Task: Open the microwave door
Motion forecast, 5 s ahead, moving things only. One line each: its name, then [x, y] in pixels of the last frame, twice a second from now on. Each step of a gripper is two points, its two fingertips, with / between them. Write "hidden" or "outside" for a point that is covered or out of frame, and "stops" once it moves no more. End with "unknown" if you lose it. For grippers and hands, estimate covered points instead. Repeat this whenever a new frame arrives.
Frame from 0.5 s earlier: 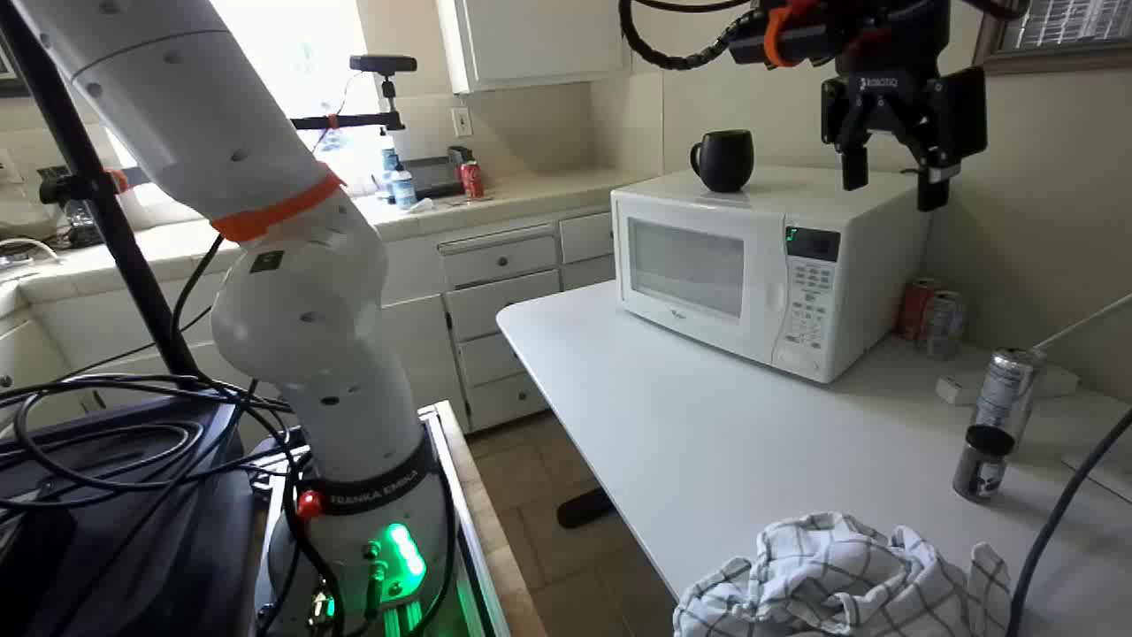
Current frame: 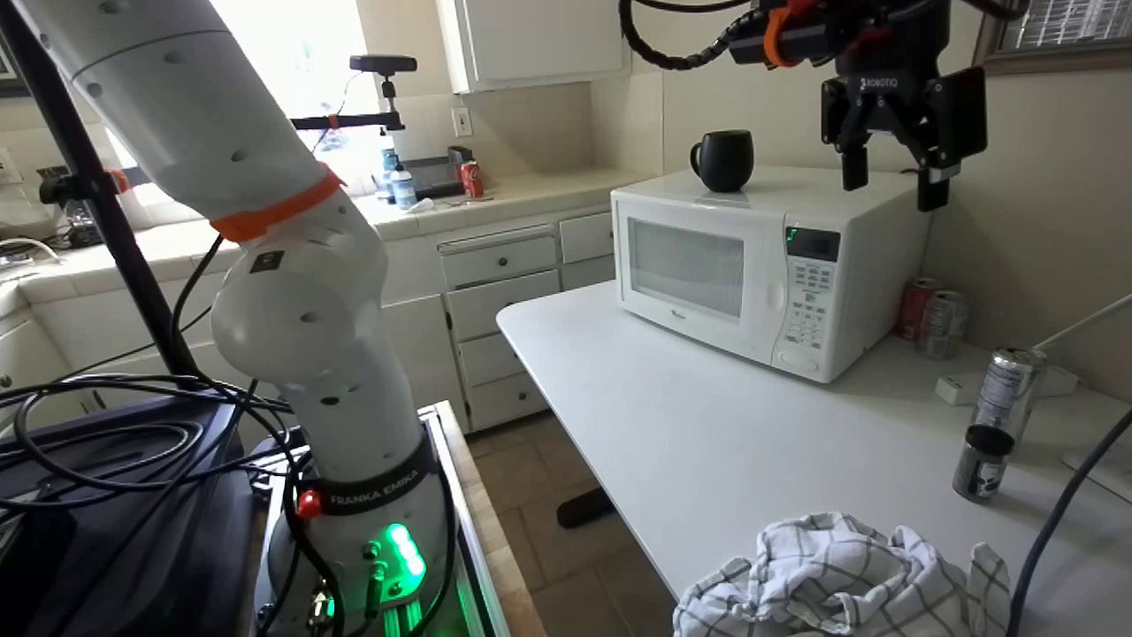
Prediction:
gripper: [934, 207]/[860, 190] [871, 216]/[814, 190] [736, 277]/[714, 238] [704, 303]/[699, 289] [708, 357]/[708, 357] [709, 348]/[709, 348] [737, 360]/[737, 360] [782, 363]/[782, 363] stops

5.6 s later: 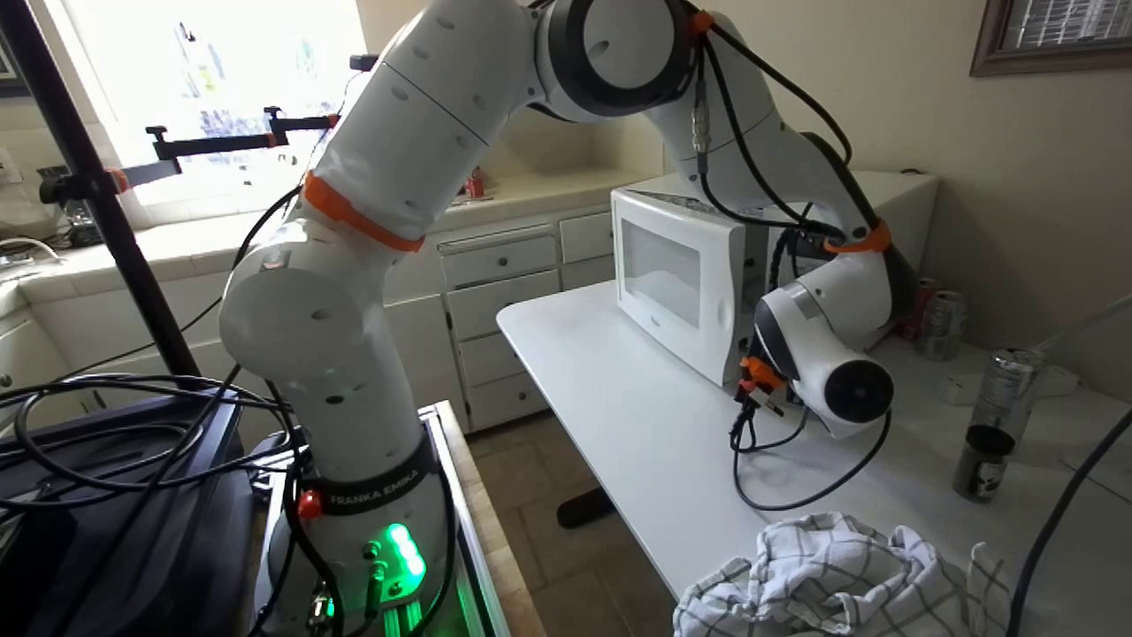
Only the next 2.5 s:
white microwave door: [674, 283] [613, 291] [561, 285] [540, 275] stops
gripper: [792, 364]/[792, 363] [782, 377]/[783, 377] [790, 393]/[790, 392] [825, 359]/[815, 345] [859, 289]/[807, 268] [840, 265]/[775, 246]

